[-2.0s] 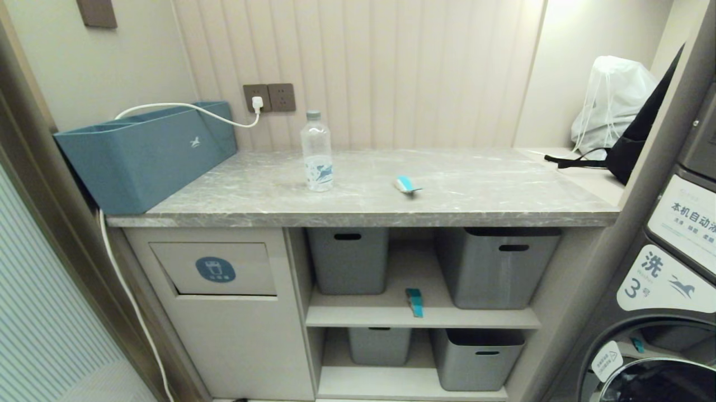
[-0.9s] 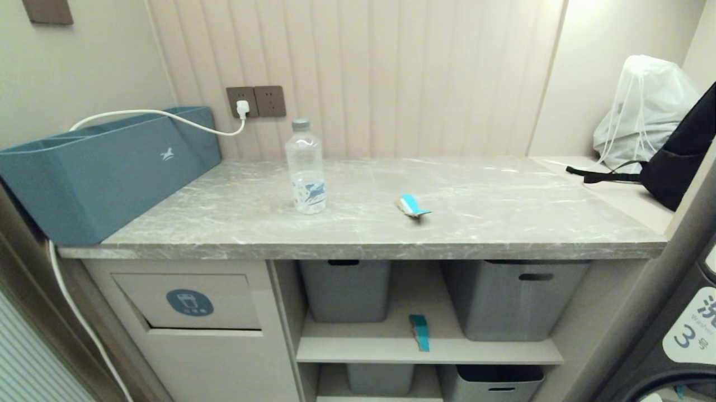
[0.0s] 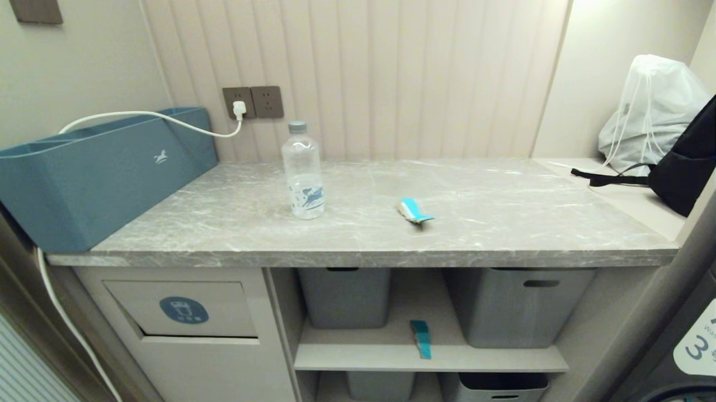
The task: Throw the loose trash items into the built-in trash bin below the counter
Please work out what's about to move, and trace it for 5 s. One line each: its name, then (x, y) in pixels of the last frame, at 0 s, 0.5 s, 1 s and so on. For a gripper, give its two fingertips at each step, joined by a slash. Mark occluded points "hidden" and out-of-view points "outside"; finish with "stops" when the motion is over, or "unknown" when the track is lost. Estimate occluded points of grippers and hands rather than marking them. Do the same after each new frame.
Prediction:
clear plastic water bottle: (303, 173) (303, 173) (303, 173) (303, 173) (303, 173) (303, 173) (303, 173) (302, 172) (295, 166) (283, 139) (260, 116)
robot's left gripper: outside (38, 261)/(40, 262) (207, 176)/(209, 176) (235, 189)/(240, 189) (244, 186)/(273, 192) (260, 176)/(295, 183) (279, 170)/(316, 179) (287, 166)/(324, 175) (294, 172)/(317, 177) (291, 156)/(311, 158) (273, 130)/(289, 112)

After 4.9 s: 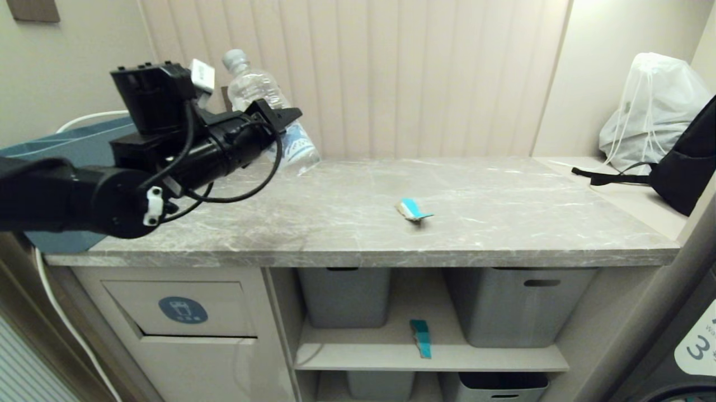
clear plastic water bottle: (272, 115) (180, 130) (87, 199) (82, 291) (78, 347) (81, 348) (84, 348) (94, 349) (115, 349) (131, 364) (101, 384)
robot's left gripper: (278, 131)/(296, 117) (202, 144)/(200, 107) (121, 219)/(110, 181) (106, 340)/(108, 302) (101, 353)/(102, 315) (102, 356)/(105, 319) (95, 357)/(97, 321) (104, 366)/(106, 332) (124, 365)/(127, 333) (143, 379)/(147, 347) outside/(98, 373)

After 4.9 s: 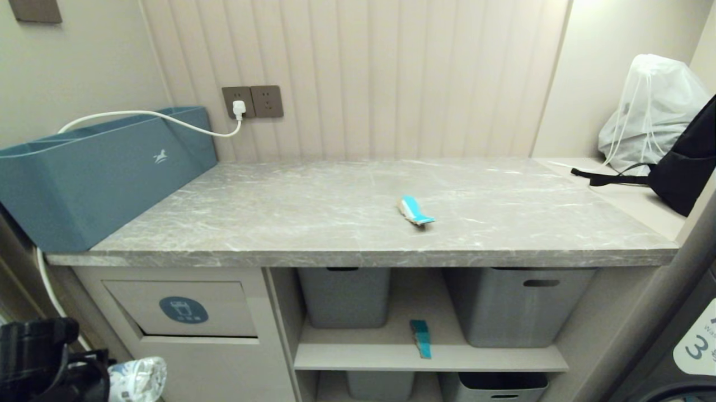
clear plastic water bottle: (104, 383) (80, 392) (59, 400) (71, 393) (95, 394) (108, 399) (116, 399) (123, 382) (135, 364) (152, 344) (168, 324)
robot's left gripper: outside/(109, 369) outside/(59, 391) outside/(54, 400) outside/(67, 389) outside/(107, 385) outside/(113, 396) outside/(120, 398) (131, 401)/(133, 370) (153, 370)/(158, 343) (166, 345)/(168, 321) (184, 331)/(184, 309)

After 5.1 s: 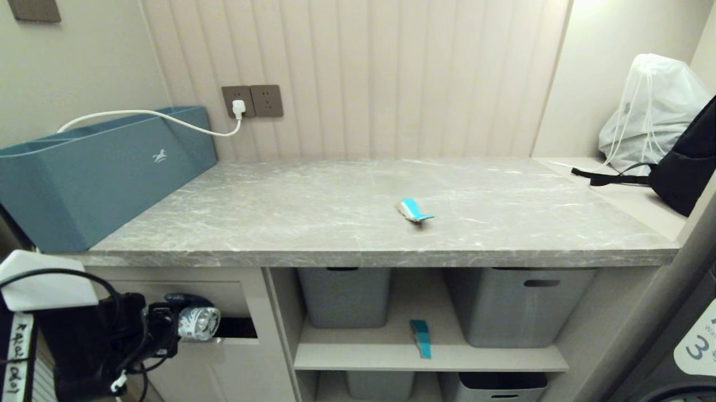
clear plastic water bottle: (170, 322) (178, 315) (183, 312) (186, 310) hidden hidden hidden hidden hidden hidden hidden
robot's left gripper: (186, 329)/(186, 308) (195, 321)/(195, 301) (198, 320)/(197, 300) (202, 317)/(202, 297) (201, 322)/(200, 293) (201, 325)/(201, 290) (190, 349)/(191, 308) (146, 363)/(147, 338) (79, 326)/(79, 324) (108, 104)/(110, 103) (325, 157)/(343, 171)

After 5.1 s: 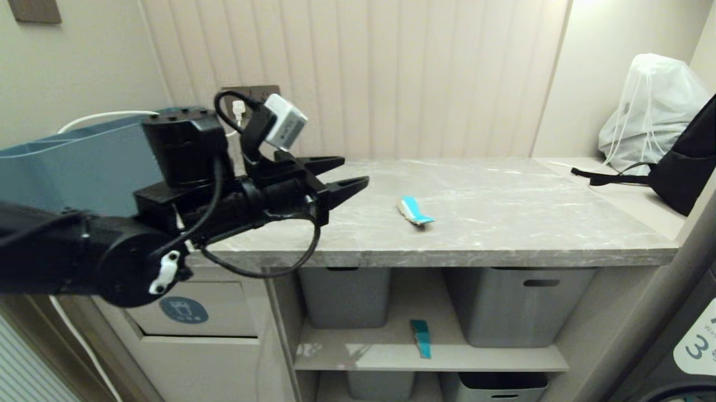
teal and white wrapper: (415, 211) (415, 211) (415, 211) (415, 211) (415, 211) (415, 211) (415, 211) (414, 209) (413, 206) (408, 200) (404, 193)
robot's left gripper: (339, 164)/(362, 183) (381, 166)/(405, 204) (395, 192)/(412, 237) (402, 182)/(421, 229) (406, 187)/(429, 231) (403, 181)/(429, 223) (399, 183)/(425, 224) (397, 186)/(424, 226) (404, 201)/(418, 223) (412, 213)/(413, 214) (412, 207)/(413, 208)

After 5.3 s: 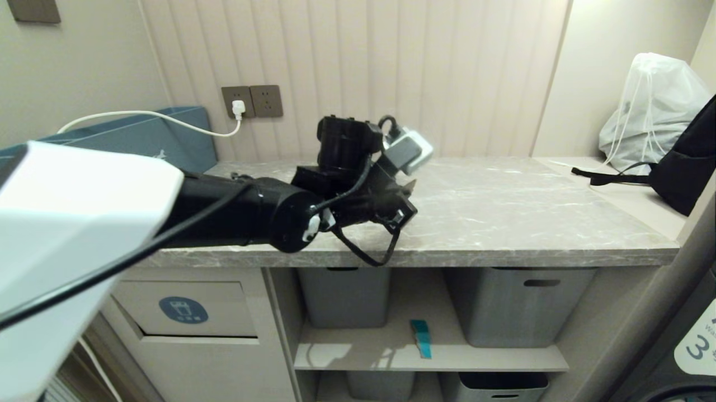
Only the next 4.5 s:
teal and white wrapper: (402, 190) (239, 158) (31, 323) (91, 353) (156, 353) (187, 333) (198, 325) hidden hidden hidden
trash bin flap with blue sticker: (182, 308) (182, 308) (182, 308) (182, 308) (182, 308) (184, 306) (187, 300) (190, 292) (186, 301) (183, 307)
robot's left gripper: (402, 192)/(403, 193) (238, 149)/(240, 149) (11, 318)/(12, 315) (49, 373)/(50, 370) (154, 352)/(154, 351) (177, 332)/(177, 331) (189, 316)/(190, 314) (196, 319)/(196, 302) (190, 346)/(191, 313) (183, 358)/(183, 356)

